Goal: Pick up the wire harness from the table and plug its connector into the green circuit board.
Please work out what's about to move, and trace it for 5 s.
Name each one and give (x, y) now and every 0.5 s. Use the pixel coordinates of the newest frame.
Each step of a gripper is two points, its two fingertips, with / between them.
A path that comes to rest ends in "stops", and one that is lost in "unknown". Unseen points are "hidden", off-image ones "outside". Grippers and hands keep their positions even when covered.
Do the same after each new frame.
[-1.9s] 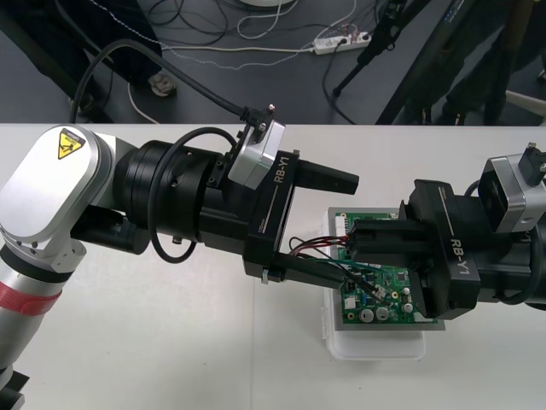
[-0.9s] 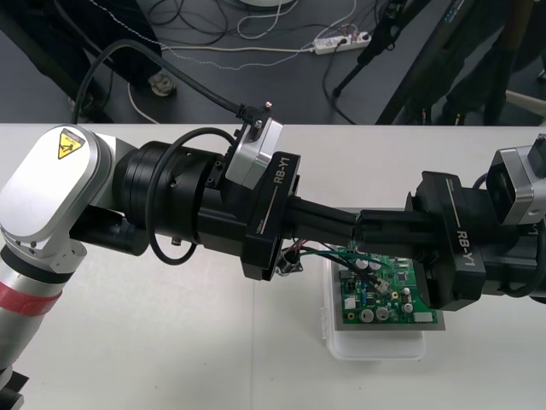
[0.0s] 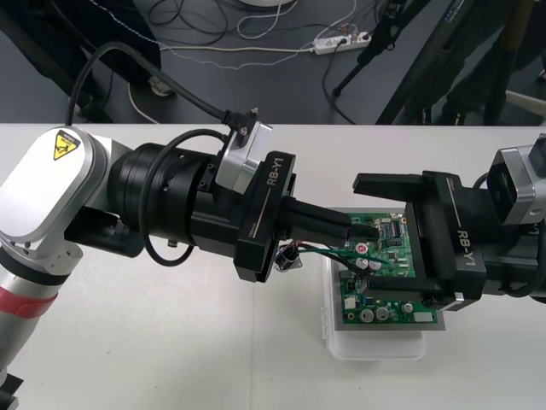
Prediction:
wire harness with black connector: (323, 256) (304, 258) (272, 252) (250, 252) (246, 264) (260, 278) (276, 288) (284, 282) (291, 281) (296, 281) (297, 279)
robot's left gripper: (341, 242)/(342, 238) (316, 242)/(317, 239) (275, 233)/(275, 231) (246, 238)/(247, 236) (241, 255)/(241, 253) (256, 272)/(256, 270) (274, 284)/(274, 282) (287, 276)/(287, 274) (299, 278)/(299, 276) (307, 282)/(307, 280) (309, 279)/(310, 277)
robot's right gripper: (361, 275)/(354, 185) (377, 264)/(370, 175) (439, 267)/(421, 185) (463, 285)/(440, 204) (464, 287)/(450, 220) (458, 286)/(455, 224) (467, 290)/(467, 233) (466, 300)/(462, 245) (461, 295)/(450, 240) (445, 304)/(433, 250) (440, 301)/(430, 247)

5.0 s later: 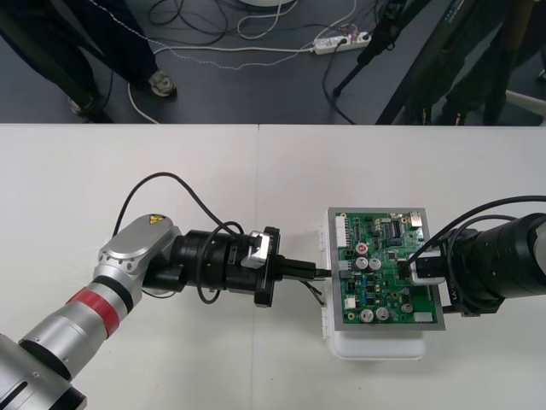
robot's left gripper: (309, 279)/(310, 277) (316, 275)/(316, 273) (318, 278)/(318, 276) (318, 281)/(319, 279) (319, 280)/(319, 278) (320, 279)/(320, 277) (321, 280)/(321, 278) stops

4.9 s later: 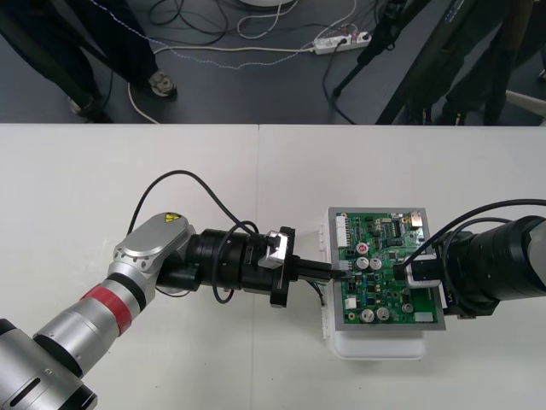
robot's left gripper: (325, 280)/(325, 278) (325, 280)/(325, 278) (326, 289)/(328, 268) (321, 303)/(326, 246) (298, 290)/(301, 235) (252, 283)/(256, 230) (201, 289)/(207, 233) (148, 295)/(160, 235) (113, 305)/(134, 236) (100, 304)/(123, 232) (100, 293)/(122, 220)
robot's right gripper: (436, 304)/(425, 250) (436, 304)/(425, 250) (436, 304)/(425, 250) (436, 304)/(425, 250) (441, 297)/(432, 243) (488, 280)/(482, 222) (512, 264)/(504, 200) (523, 259)/(508, 191) (536, 239)/(526, 170) stops

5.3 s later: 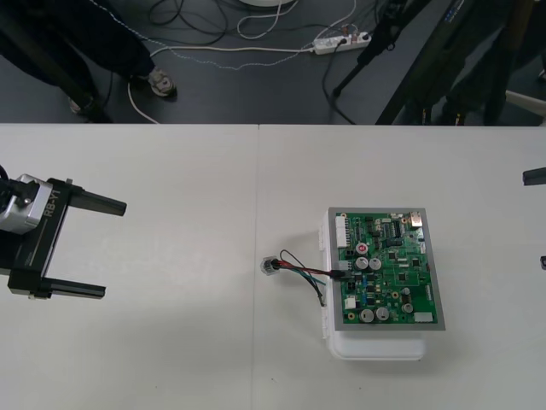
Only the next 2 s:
robot's left gripper: (99, 292)/(120, 219) (91, 280)/(108, 212) (75, 271)/(92, 204) (70, 281)/(91, 212) (70, 281)/(91, 212)
robot's right gripper: (536, 254)/(522, 181) (531, 287)/(511, 211) stops

